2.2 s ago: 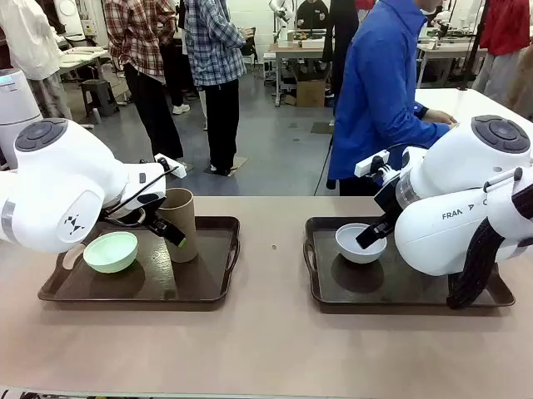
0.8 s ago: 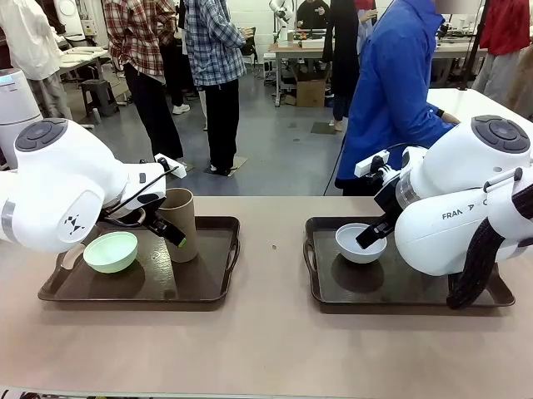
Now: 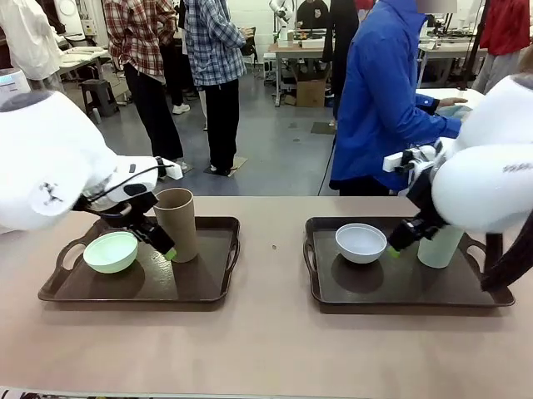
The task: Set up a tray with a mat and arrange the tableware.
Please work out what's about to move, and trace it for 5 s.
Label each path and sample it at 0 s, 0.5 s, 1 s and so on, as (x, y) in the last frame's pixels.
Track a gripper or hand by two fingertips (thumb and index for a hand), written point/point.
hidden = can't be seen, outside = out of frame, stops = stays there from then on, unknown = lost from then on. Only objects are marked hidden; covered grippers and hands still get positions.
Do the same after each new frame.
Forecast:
light blue cloth mat: (462, 117) (454, 126) (446, 135) (435, 136) (416, 133) (375, 134) (305, 130) (255, 127) (224, 136) (200, 151) (176, 166)
hand on the left: outside outside (444, 128)/(446, 141) (432, 124)/(434, 137) (406, 119)/(407, 130) (358, 117)/(354, 128) (292, 113)/(286, 121) (248, 110)/(242, 115) (218, 119)/(211, 123) (190, 133)/(182, 137) (162, 148)/(153, 152)
hand on the right: (455, 105)/(467, 101) (446, 112)/(456, 107) (437, 119)/(446, 114) (431, 120)/(437, 118) (420, 117)/(424, 122) (386, 121)/(392, 129) (325, 120)/(328, 128) (276, 122)/(277, 129) (246, 130)/(247, 138) (223, 143)/(227, 151) (201, 155)/(206, 165)
robot's left gripper: (170, 256)/(145, 238) (124, 215)/(95, 214) (46, 200)/(61, 219) (47, 224)/(64, 249) (51, 225)/(65, 251) stops
robot's right gripper: (427, 237)/(396, 253) (521, 233)/(486, 237) outside outside outside stops

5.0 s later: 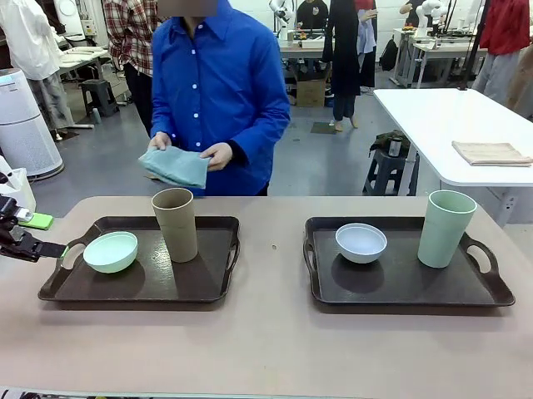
light blue cloth mat: (176, 166) (168, 173) (163, 175) (160, 176) (160, 174) (160, 172) (160, 162) (175, 143) (185, 139) (185, 150) (185, 155)
hand on the left: (162, 148)/(153, 152) (152, 156)/(141, 159) (146, 159)/(134, 163) (141, 160)/(129, 164) (141, 158)/(129, 162) (141, 156)/(128, 160) (150, 134)/(139, 138) (165, 112)/(164, 119) (166, 112)/(170, 122) (170, 117)/(167, 128) (177, 116)/(169, 126)
hand on the right: (201, 155)/(206, 165) (193, 160)/(200, 168) (193, 165)/(200, 172) (191, 165)/(197, 172) (192, 162)/(197, 170) (192, 159)/(197, 167) (198, 161)/(197, 172) (190, 145)/(183, 156) (187, 124)/(180, 131) (185, 120)/(180, 127) (182, 117)/(177, 126)
robot's left gripper: (51, 226)/(65, 252) (51, 226)/(65, 252) (51, 226)/(65, 252) (51, 226)/(65, 252) (51, 226)/(65, 252) (51, 226)/(65, 253) (38, 218)/(46, 237) (8, 200)/(2, 200) outside outside outside
robot's right gripper: outside outside outside outside outside outside outside (454, 167)/(436, 168) (337, 201)/(322, 207) (302, 203)/(291, 204) (302, 200)/(292, 201)

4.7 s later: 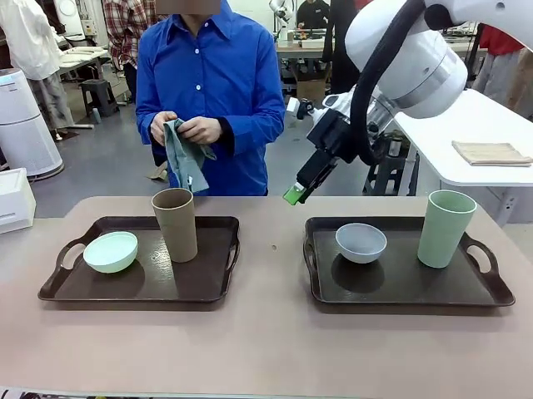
light blue cloth mat: (186, 155) (185, 155) (181, 153) (179, 151) (179, 149) (173, 140) (166, 131) (172, 132) (185, 141) (195, 141) (184, 146)
hand on the left: (176, 116)/(168, 128) (177, 116)/(169, 125) (171, 115)/(161, 121) (158, 112)/(147, 116) (134, 107)/(127, 108) (120, 92)/(115, 93) (127, 68)/(122, 68) (149, 65)/(147, 69) (177, 79)/(180, 88) (175, 82)/(179, 95) (156, 93)/(162, 102)
hand on the right: (183, 121)/(177, 129) (181, 115)/(177, 125) (191, 117)/(188, 125) (208, 118)/(206, 125) (237, 118)/(235, 124) (251, 121)/(247, 126) (235, 138)/(231, 144) (213, 121)/(205, 127) (188, 80)/(176, 86) (191, 96)/(187, 100) (196, 97)/(195, 103)
robot's left gripper: outside outside (5, 179)/outside (19, 207)/outside (39, 227)/outside (42, 228)/outside (43, 229)/outside (73, 227)/(30, 237) (97, 232)/(57, 240) (104, 241)/(65, 248) (111, 253)/(79, 259)
robot's right gripper: (298, 202)/(288, 202) (303, 199)/(294, 202) (282, 195)/(287, 219) (251, 202)/(261, 225) (222, 198)/(223, 215) (211, 203)/(211, 218) (209, 204)/(211, 220) (196, 218)/(202, 239) (183, 217)/(189, 240) (176, 222)/(182, 245) (168, 222)/(174, 243)

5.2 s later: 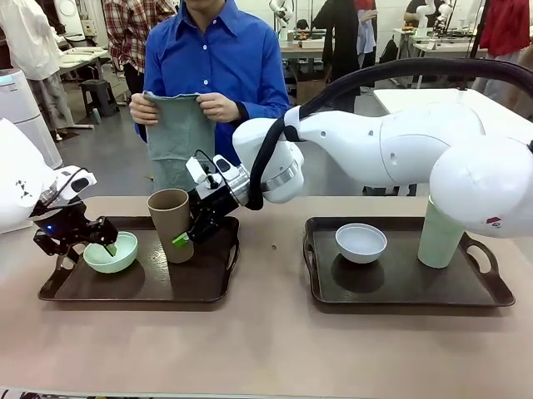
light green bowl: (111, 252) (111, 252) (113, 251) (104, 250) (82, 219) (65, 190) stops
tall brown cup: (172, 225) (171, 225) (172, 223) (171, 210) (158, 185) stops
light blue cloth mat: (180, 148) (204, 154) (196, 156) (198, 160) (191, 164) (169, 167) (159, 190) (144, 219) (137, 253) (133, 275) (133, 274)
hand on the left: (149, 97)/(156, 106) (178, 101)/(178, 112) (192, 101)/(187, 110) (188, 105)/(181, 115) (168, 106)/(169, 115) (118, 113)/(112, 122) (78, 148)/(72, 157) (44, 207)/(35, 218) (21, 250)/(12, 263) (52, 263)/(30, 278) (102, 212)/(86, 223)
hand on the right: (198, 97)/(199, 105) (193, 101)/(193, 107) (193, 106)/(190, 111) (191, 110)/(188, 115) (197, 112)/(195, 119) outside outside (231, 226)/(224, 239) (222, 254)/(219, 267) (221, 257)/(232, 275) (232, 214)/(240, 227)
robot's left gripper: (103, 258)/(92, 260) (98, 254)/(95, 255) (95, 257)/(94, 257) (85, 262)/(84, 262) (58, 221)/(56, 222) (39, 194)/(37, 195) stops
robot's right gripper: (165, 232)/(167, 238) (164, 228)/(169, 241) (165, 223)/(173, 243) (169, 210)/(171, 227) (154, 186)/(150, 202) (163, 184)/(156, 202) stops

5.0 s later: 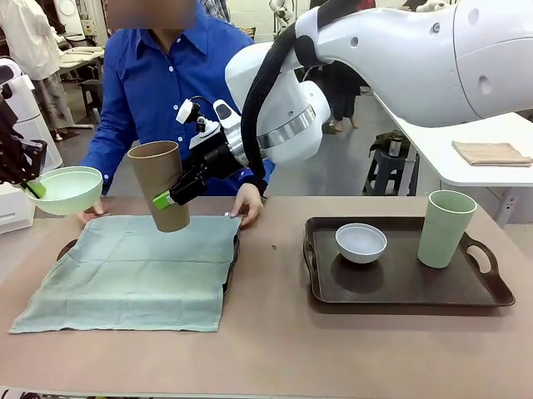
light green bowl: (64, 190) (64, 190) (64, 190) (66, 195) (74, 206) (89, 223) (105, 234) (111, 242) (117, 249) stops
tall brown cup: (161, 185) (161, 185) (161, 185) (167, 188) (181, 197) (194, 217) (199, 227) (201, 229) (202, 232) (206, 232) (208, 232)
hand on the left: (102, 212)/(86, 223) (101, 206)/(90, 213) (138, 186)/(132, 195) (196, 154)/(197, 164) (213, 156)/(211, 167) (219, 169)/(217, 179) (222, 174)/(220, 181) (232, 171)/(229, 181) (242, 169)/(237, 181) (272, 158)/(270, 169) outside
hand on the right: (232, 214)/(240, 227) (238, 207)/(241, 214) (243, 191)/(242, 199) (248, 167)/(245, 174) outside (234, 166)/(231, 175) (235, 169)/(233, 178) (249, 168)/(247, 177) (263, 167)/(261, 176) outside outside
robot's left gripper: (40, 194)/(38, 195) (40, 194)/(38, 195) (40, 194)/(38, 195) (40, 194)/(38, 195) (51, 215)/(49, 215) (67, 227)/(65, 227) (87, 238)/(86, 238) (99, 248)/(97, 248) (106, 248)/(95, 249) (113, 245)/(81, 250) (112, 241)/(75, 247)
robot's right gripper: (162, 186)/(156, 204) (162, 186)/(156, 204) (162, 186)/(156, 204) (163, 186)/(157, 204) (179, 195)/(177, 216) (192, 215)/(191, 239) (195, 223)/(194, 246) (199, 228)/(198, 251) (199, 227)/(198, 252) (212, 227)/(204, 246) (235, 228)/(225, 246)

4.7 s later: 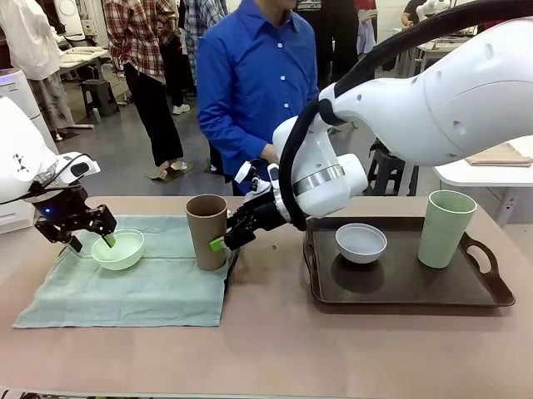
beige cloth mat: (492, 154) (492, 154) (492, 154) (492, 154) (492, 154) (492, 154) (495, 154) (487, 151) (469, 146) (456, 139) (454, 139)
hand on the left: (283, 154)/(281, 165) outside outside (422, 147)/(419, 159) (466, 149)/(463, 159) (489, 146)/(492, 161) (497, 145)/(500, 160) (488, 143)/(489, 156) (470, 138)/(472, 151) (459, 131)/(463, 143) (439, 131)/(436, 137)
hand on the right: outside outside outside outside (438, 131)/(446, 125) (451, 131)/(458, 127) (465, 132)/(475, 128) (464, 133)/(475, 130) (456, 127)/(466, 125) (456, 123)/(468, 121) (450, 124)/(462, 126)
robot's left gripper: (113, 243)/(77, 249) (111, 240)/(74, 247) (116, 232)/(78, 234) (112, 224)/(73, 220) (109, 183)/(67, 181) (111, 194)/(70, 192) (111, 193)/(70, 191) (111, 193)/(70, 191) (123, 200)/(85, 198) (137, 168)/(104, 178) (130, 132)/(108, 157)
robot's right gripper: (222, 228)/(213, 246) (245, 231)/(232, 247) (287, 226)/(260, 232) (310, 203)/(269, 202) (309, 196)/(254, 194) (307, 190)/(252, 188) (308, 192)/(253, 191) (308, 192)/(253, 190) (362, 177)/(309, 179) (499, 154)/(445, 129) outside

